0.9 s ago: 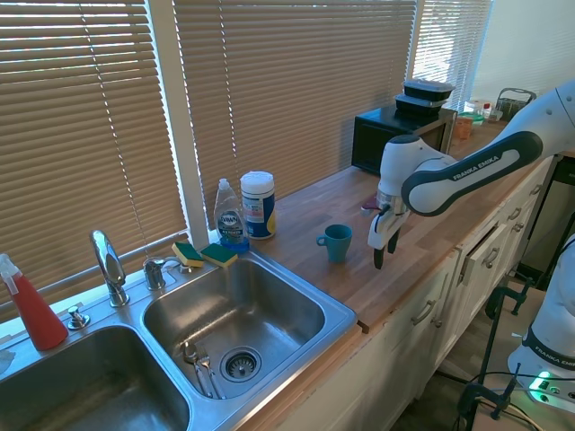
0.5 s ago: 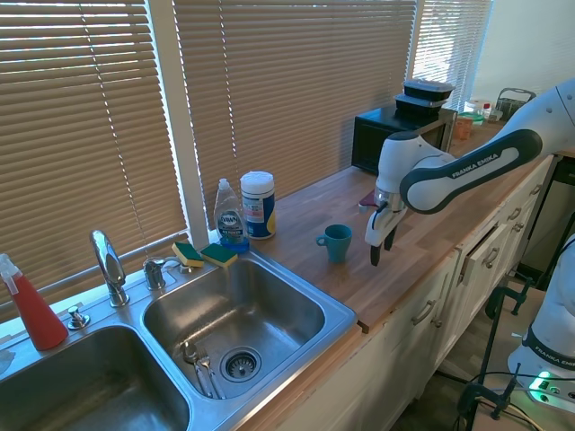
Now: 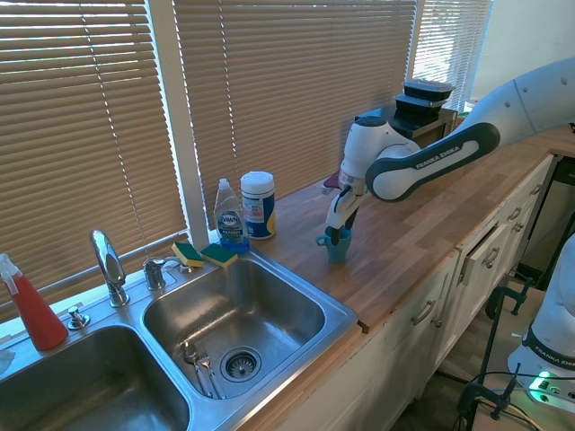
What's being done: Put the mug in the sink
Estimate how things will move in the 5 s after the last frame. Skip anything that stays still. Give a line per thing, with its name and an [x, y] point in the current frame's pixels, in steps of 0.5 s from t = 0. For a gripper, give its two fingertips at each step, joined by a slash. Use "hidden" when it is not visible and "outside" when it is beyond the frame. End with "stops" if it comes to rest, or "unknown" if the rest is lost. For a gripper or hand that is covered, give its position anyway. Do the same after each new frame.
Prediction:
teal mug: [336, 243] [336, 243] [336, 244] [336, 244] [336, 245] [322, 246] [281, 261] [259, 294] [251, 318] [250, 324] [248, 328]
robot gripper: [334, 244]/[348, 231] [324, 260]/[338, 245] [325, 264]/[339, 249] [329, 263]/[339, 251] [330, 257]/[334, 253] [316, 258]/[320, 254] [272, 273]/[277, 269] [249, 306]/[254, 301] [243, 329]/[248, 325] [241, 335]/[247, 329] [238, 341]/[252, 325]

